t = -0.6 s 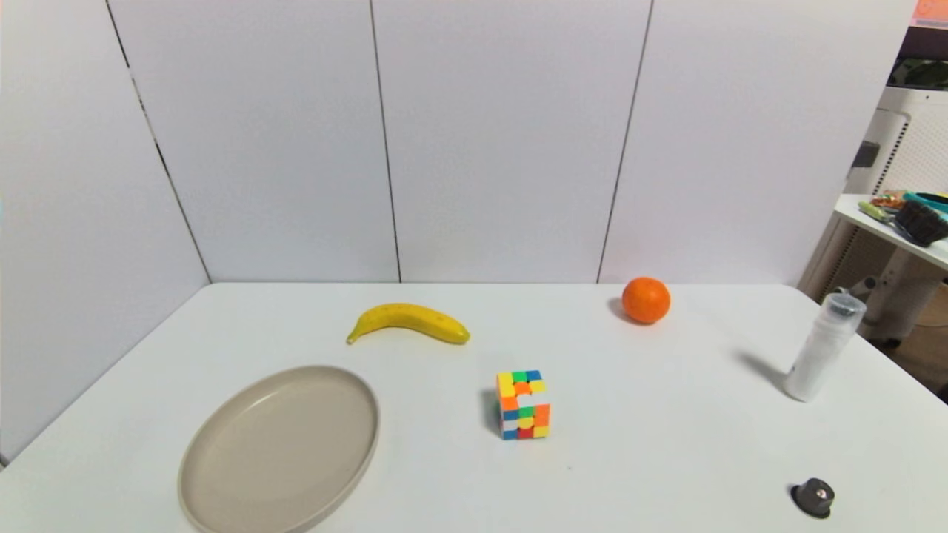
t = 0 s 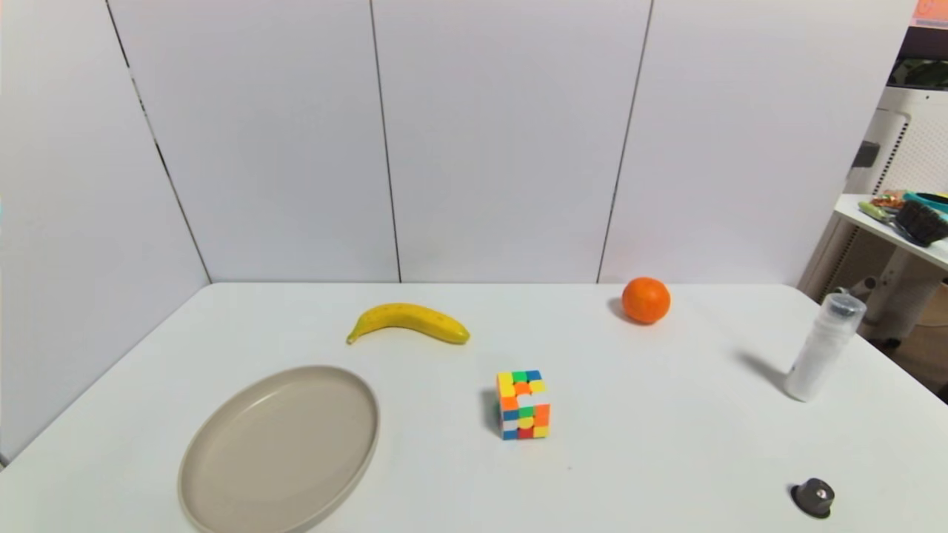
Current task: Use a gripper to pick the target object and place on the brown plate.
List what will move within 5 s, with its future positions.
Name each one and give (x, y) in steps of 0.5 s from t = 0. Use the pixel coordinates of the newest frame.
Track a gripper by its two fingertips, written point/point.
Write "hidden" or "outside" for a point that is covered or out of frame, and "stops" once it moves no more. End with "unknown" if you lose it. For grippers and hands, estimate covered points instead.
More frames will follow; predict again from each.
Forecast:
robot's left gripper: outside outside outside/(114, 334) (251, 146)/(297, 198) (378, 253)/(382, 302) (403, 291)/(403, 333) (399, 290)/(406, 326) (394, 281)/(406, 313) (393, 291)/(405, 323) (395, 302)/(403, 325) (396, 304)/(400, 314)

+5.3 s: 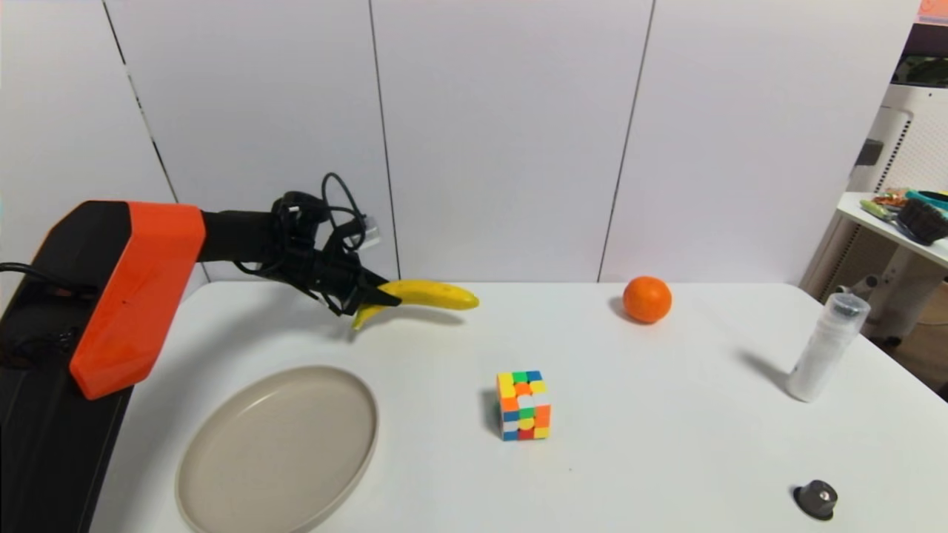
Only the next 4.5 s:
yellow banana: (415, 295) (357, 297) (275, 361) (285, 406) (290, 411) (294, 414) stops
robot's left gripper: (394, 287)/(397, 297) (331, 290)/(335, 302) (253, 352)/(255, 368) (248, 377)/(251, 412) (220, 381)/(227, 438) (157, 478)/outside (16, 511)/outside outside stops

